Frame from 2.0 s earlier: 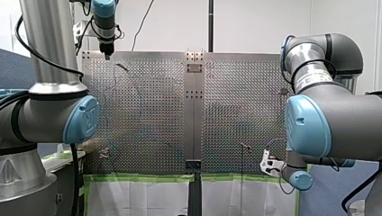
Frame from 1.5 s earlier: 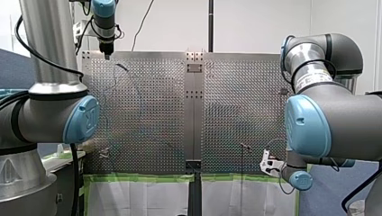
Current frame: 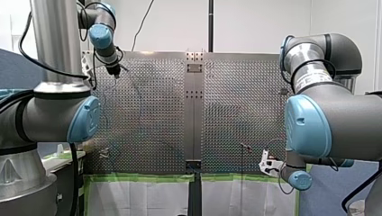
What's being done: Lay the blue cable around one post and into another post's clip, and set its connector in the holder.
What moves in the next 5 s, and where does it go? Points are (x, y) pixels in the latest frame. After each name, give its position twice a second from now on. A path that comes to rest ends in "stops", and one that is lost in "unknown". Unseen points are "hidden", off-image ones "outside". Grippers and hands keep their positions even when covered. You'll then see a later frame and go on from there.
blue cable: (143, 129) (143, 129) (143, 129) (143, 129) (143, 128) (144, 126) (144, 124) stops
robot's left gripper: (115, 73) (117, 71) (111, 70) (113, 68) (108, 69) (103, 56) (108, 52) (104, 43) (106, 52) (106, 60) (109, 68)

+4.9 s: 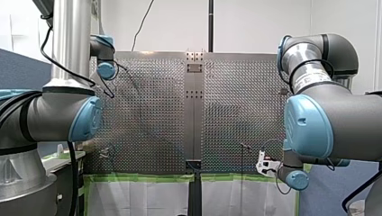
blue cable: (146, 123) (145, 124) (145, 124) (145, 124) (145, 124) (145, 124) (145, 124) (144, 125) (142, 127) (141, 129) (140, 131)
robot's left gripper: (108, 67) (113, 71) (113, 74) (115, 73) (113, 76) (116, 76) (116, 74) (115, 70) (111, 65) (100, 48) (102, 44)

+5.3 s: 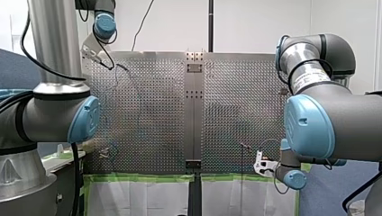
robot's left gripper: (101, 40) (101, 45) (107, 51) (114, 49) (118, 48) (113, 48) (112, 48) (112, 49) (113, 49) (113, 49) (124, 50)

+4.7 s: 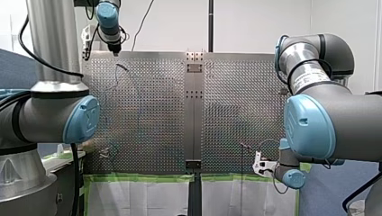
robot's left gripper: (116, 50) (133, 59) (142, 82) (153, 106) (158, 129) (174, 137) (184, 134) (189, 136) (191, 143) (193, 141) (195, 140)

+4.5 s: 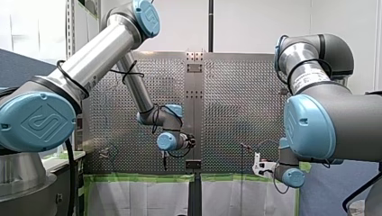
robot's left gripper: (193, 141) (195, 140) (195, 153) (196, 163) (199, 172) (200, 170) (200, 177) stops

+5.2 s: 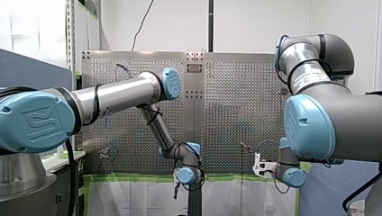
blue cable: (140, 131) (140, 131) (141, 132) (141, 132) (142, 133) (146, 134) (149, 135) (153, 135) (157, 135) (161, 135) (164, 134)
robot's left gripper: (202, 175) (203, 176) (201, 176) (201, 176) (201, 176) (205, 177) (212, 171) (215, 167) (222, 165) (226, 161) (225, 158)
robot's right gripper: (265, 166) (266, 165) (266, 165) (266, 165) (266, 166) (266, 166) (272, 167) (278, 167) (284, 166) (290, 158) (298, 153)

